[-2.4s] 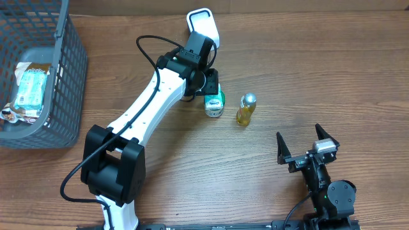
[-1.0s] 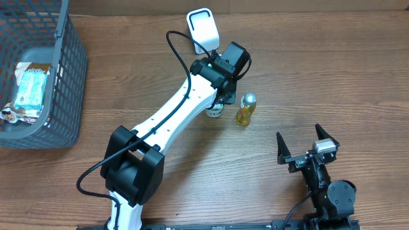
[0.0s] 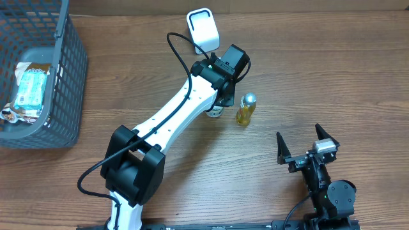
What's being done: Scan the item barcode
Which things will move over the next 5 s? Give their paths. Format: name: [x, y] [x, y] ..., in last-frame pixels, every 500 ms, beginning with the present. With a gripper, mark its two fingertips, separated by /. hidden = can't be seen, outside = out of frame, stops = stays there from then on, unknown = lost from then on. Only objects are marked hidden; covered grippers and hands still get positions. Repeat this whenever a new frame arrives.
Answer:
small teal tissue packet: hidden [217, 102] [217, 101] [216, 100] [215, 98] [215, 99] hidden hidden [187, 82] [185, 85] [187, 93]
robot's left gripper: [208, 96]/[220, 97] [214, 94]/[215, 94] [210, 93]/[220, 94] [209, 90]/[220, 91] [208, 89]/[219, 90] [206, 90]/[220, 92] [208, 96]/[214, 97] [209, 90]/[210, 90] [192, 78]/[192, 78] [184, 80]/[184, 80] [190, 97]/[190, 97]

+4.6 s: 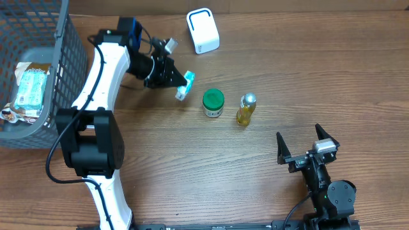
small teal tissue packet: [185, 86] [188, 95] [191, 104] [194, 106] stops
robot's left gripper: [185, 84]/[186, 84] [190, 99]/[190, 99] [190, 104]/[190, 104] [197, 105]/[197, 105] [195, 106]/[197, 104] [193, 105]/[197, 102] [189, 96]/[194, 92] [175, 76]/[182, 74] [158, 59]/[166, 57] [141, 48]/[149, 47] [73, 21]/[93, 18]

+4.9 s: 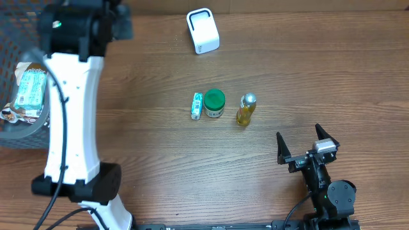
brown and cream snack bag: [27, 93] [27, 93] [27, 93] hidden hidden hidden hidden hidden [19, 44] [69, 48] [119, 52]
light teal wipes pack: [31, 89] hidden [31, 89] [31, 89] [31, 89] [29, 86] [20, 72] [12, 57] [15, 45] [64, 45] [113, 46]
robot's left gripper: [95, 22]/[107, 21] [2, 21]/[44, 9] outside/[9, 49] [16, 88]/[50, 79] [17, 91]/[50, 84] [16, 90]/[49, 84] [23, 98]/[55, 92] [33, 92]/[39, 91] outside [50, 36]/[59, 33] [117, 53]/[125, 52]

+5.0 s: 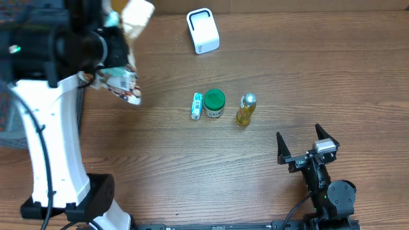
brown and cream snack bag: [119, 52] [135, 82] [149, 113] [150, 116] [150, 116] [150, 116] [147, 116] [144, 116] stops
light teal wipes pack: [113, 46] [135, 73] [151, 107] [152, 111] [154, 111] [156, 112] [152, 113] [147, 115] stops
robot's left gripper: [117, 53]/[125, 52] [135, 84]/[142, 83] [147, 112]/[153, 111] [148, 116]/[154, 115] [141, 117]/[161, 112] [137, 113]/[164, 107] [143, 111]/[158, 108] [142, 112]/[152, 110] [144, 115]/[151, 114] [141, 116]/[157, 113] [115, 99]/[138, 93]

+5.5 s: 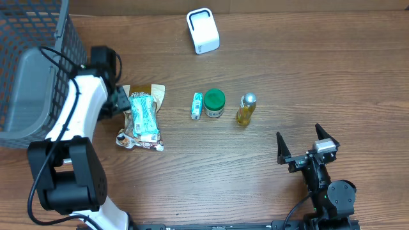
brown and cream snack bag: [142, 118] [149, 118] [152, 118] stops
light teal wipes pack: [144, 115] [152, 115] stops
robot's left gripper: [104, 117]/[121, 111] [119, 127]/[135, 122] [115, 125]/[133, 120] [95, 105]/[126, 97] stops

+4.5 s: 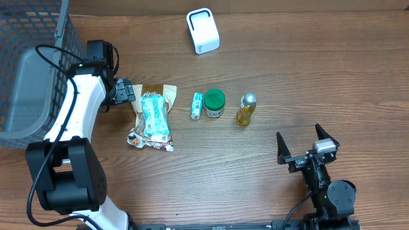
robot's right gripper: [279, 133]/[312, 124] [279, 133]/[312, 124] [279, 133]/[312, 124] [279, 133]/[312, 124] [279, 133]/[312, 124] [279, 133]/[312, 124] [278, 133]/[311, 125] [288, 133]/[323, 127] [293, 113]/[329, 112] [273, 103]/[304, 106] [264, 104]/[293, 107]

